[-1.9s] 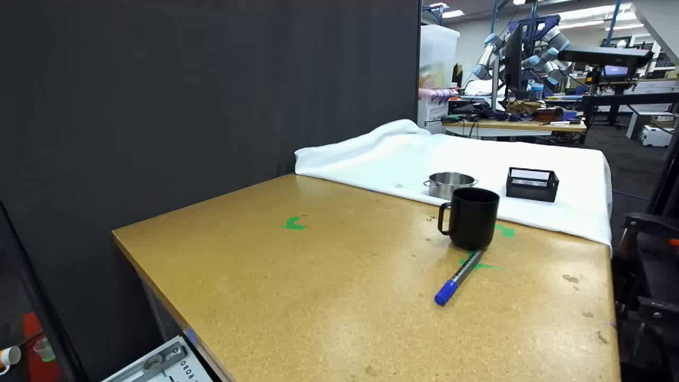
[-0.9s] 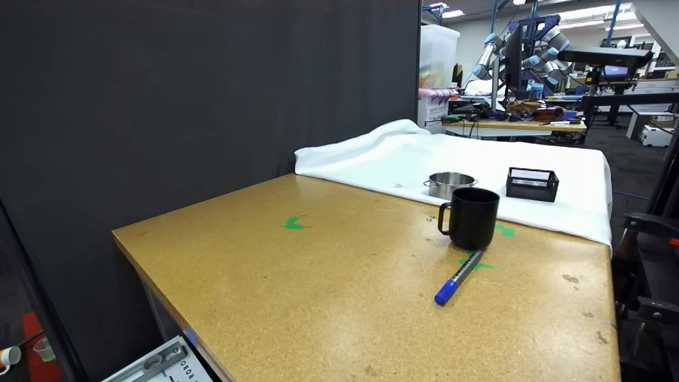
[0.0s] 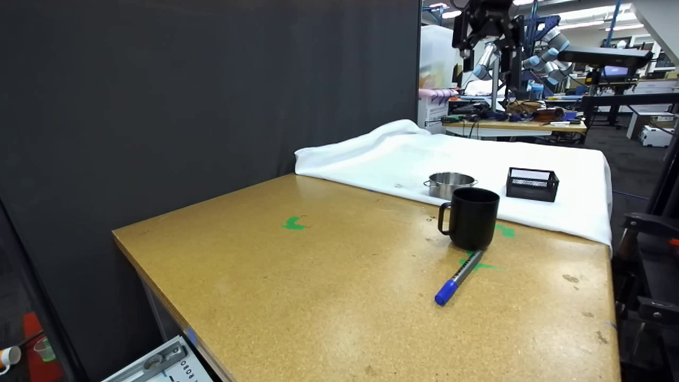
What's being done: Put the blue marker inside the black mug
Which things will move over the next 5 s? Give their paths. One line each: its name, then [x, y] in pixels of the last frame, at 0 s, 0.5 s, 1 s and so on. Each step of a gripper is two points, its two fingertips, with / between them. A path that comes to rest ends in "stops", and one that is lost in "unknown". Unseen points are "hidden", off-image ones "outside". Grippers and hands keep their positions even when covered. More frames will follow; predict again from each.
gripper: [503, 70]/[470, 70] [506, 116]/[462, 113] [506, 116]/[462, 113] [502, 134]/[454, 131] [514, 178]/[456, 173] [499, 195]/[443, 188] [488, 243]/[432, 241] [469, 240]/[416, 233] [469, 240]/[416, 234] [467, 241]/[415, 232] [465, 246]/[413, 232]

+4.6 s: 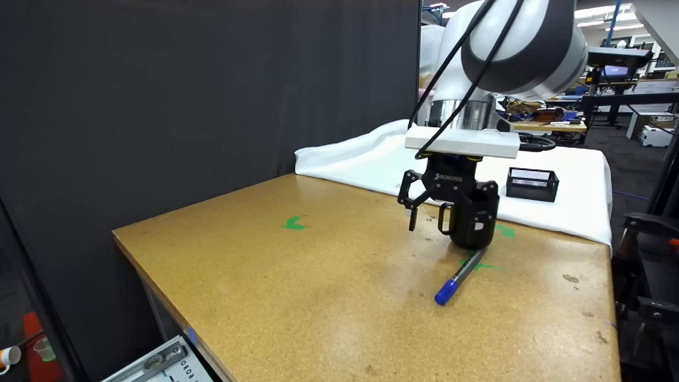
blue marker: [459, 277] [459, 277] [459, 277] [459, 277] [459, 277] [457, 277] [445, 273] [419, 249] [407, 203] [410, 170] [430, 169]
gripper: [466, 242]/[414, 231] [465, 248]/[413, 233] [471, 263]/[416, 247] [477, 284]/[422, 266] [468, 292]/[421, 274] [458, 291]/[438, 283] [445, 288]/[434, 284] [417, 265]/[406, 261] [398, 207]/[388, 204] [408, 169]/[399, 166] [425, 157]/[416, 154]

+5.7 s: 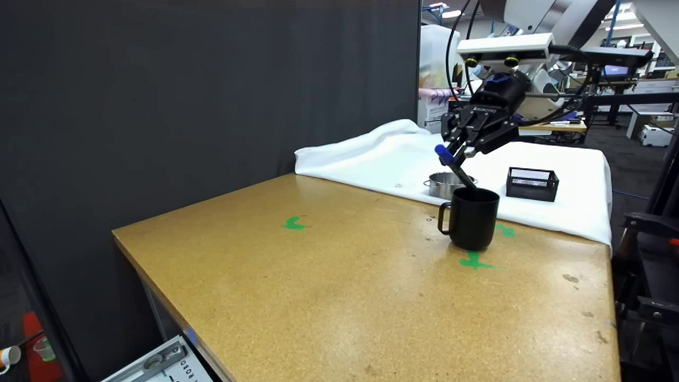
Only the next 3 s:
blue marker: [456, 169] [457, 184] [459, 191] [461, 195] stops
gripper: [456, 169]/[446, 167] [457, 185]/[447, 182] [460, 192]/[451, 189] [462, 192]/[435, 181] [457, 194]/[416, 178] [457, 192]/[410, 179] [456, 182]/[409, 172]

